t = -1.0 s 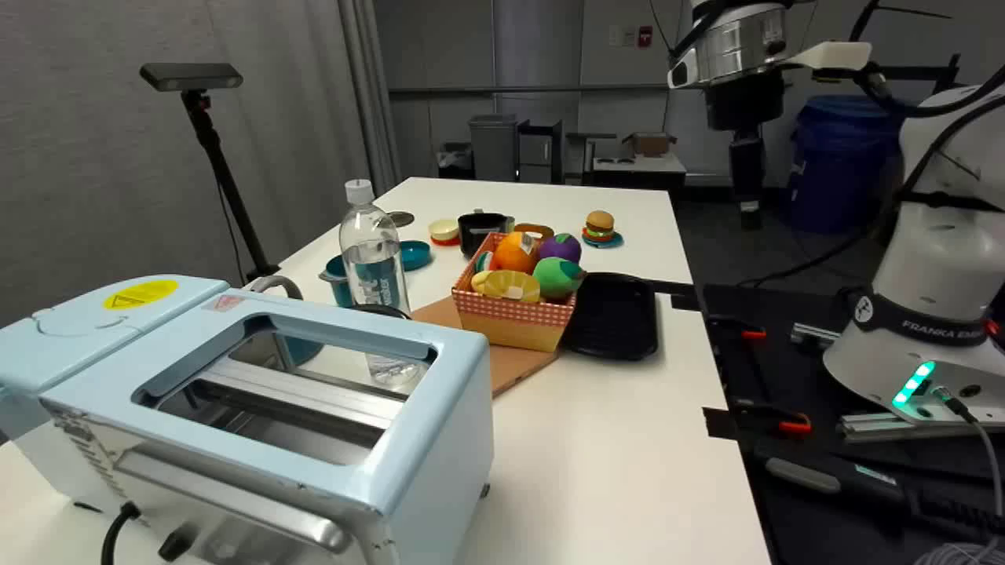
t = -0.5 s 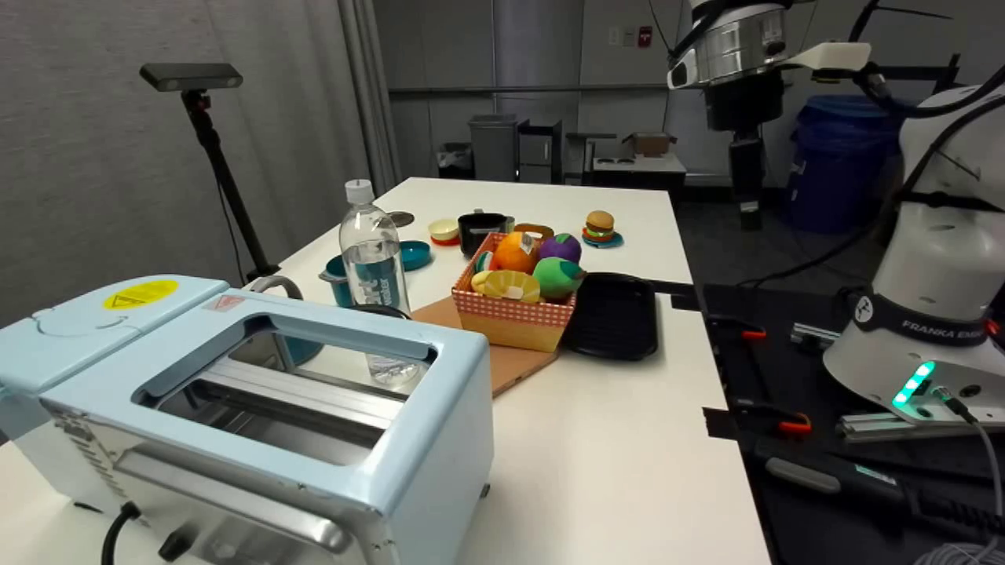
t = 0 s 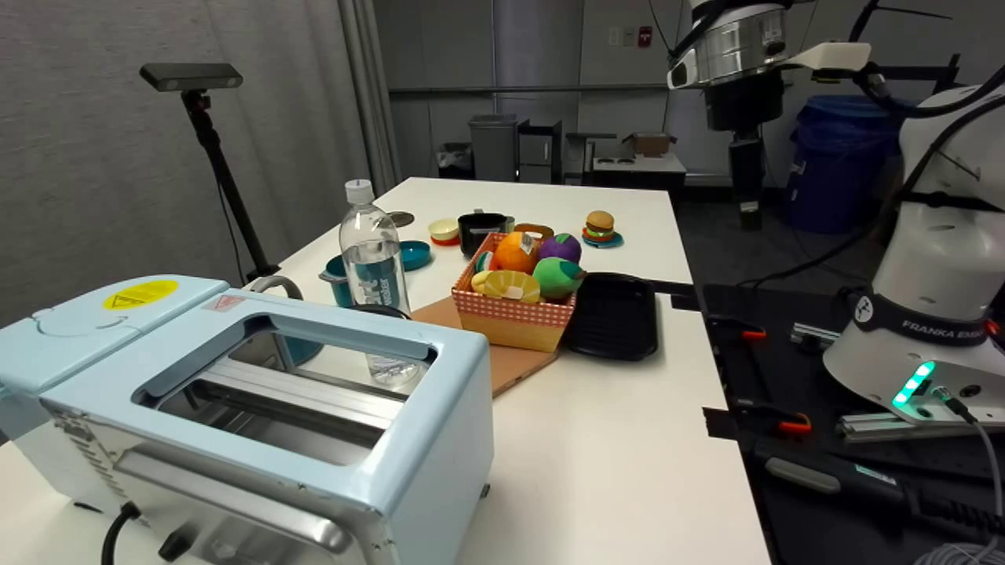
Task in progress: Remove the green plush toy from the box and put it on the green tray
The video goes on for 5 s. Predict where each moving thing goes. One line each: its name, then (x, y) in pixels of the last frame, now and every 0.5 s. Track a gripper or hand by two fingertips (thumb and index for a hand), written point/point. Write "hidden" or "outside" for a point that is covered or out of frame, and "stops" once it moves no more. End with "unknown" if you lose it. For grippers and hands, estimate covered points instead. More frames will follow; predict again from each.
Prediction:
human hand: outside outside outside (976, 30)/(957, 39) (955, 51)/(935, 59) (933, 67)/(914, 72) (911, 83)/(893, 86) (899, 92)/(878, 99) (892, 92)/(871, 103) (885, 96)/(866, 107) (878, 104)/(859, 115)
gripper: (750, 207)/(750, 228) (750, 207)/(750, 228) (750, 207)/(750, 228) (750, 208)/(749, 229) (726, 219)/(722, 241) (693, 228)/(686, 253) (654, 228)/(645, 255) (627, 234)/(617, 262) (605, 244)/(593, 273) (582, 249)/(570, 282) (574, 259)/(561, 292)

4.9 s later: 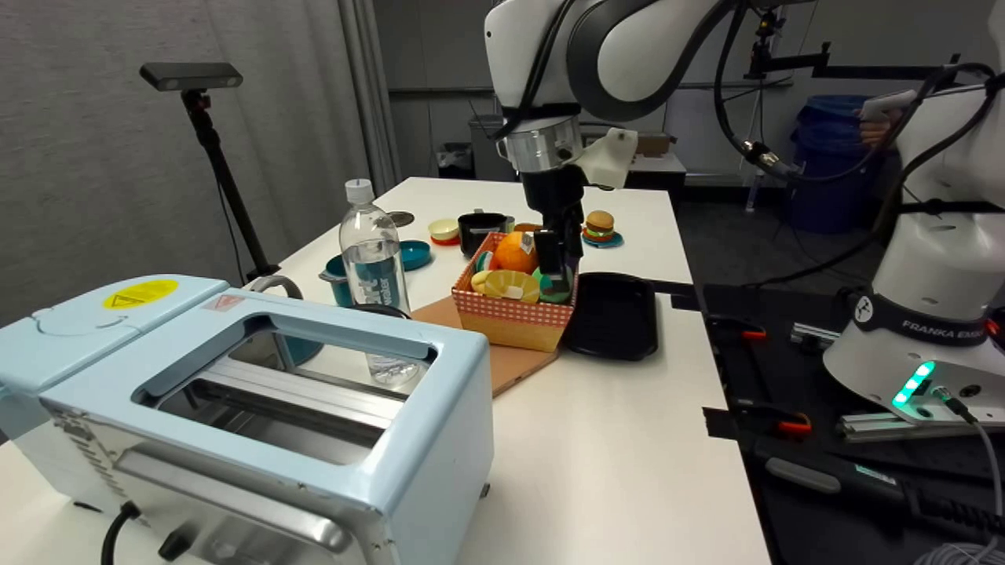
green plush toy: (551, 284) (551, 284) (550, 284) (549, 287) (554, 281) (580, 268) (618, 268) (637, 278) (626, 290) (596, 298) (595, 297)
human hand: (879, 104)/(860, 115) (873, 104)/(853, 116) (869, 101)/(849, 114) (876, 94)/(857, 105) (915, 66)/(896, 76) (949, 47)/(932, 59) (956, 52)/(939, 63) outside outside outside outside
gripper: (575, 256)/(563, 289) (569, 265)/(555, 298) (560, 266)/(549, 299) (551, 279)/(547, 295) (554, 277)/(552, 283) (586, 258)/(584, 263) (627, 260)/(625, 265) (649, 270)/(647, 279) (657, 263)/(653, 291) (661, 263)/(657, 296) (662, 266)/(658, 299)

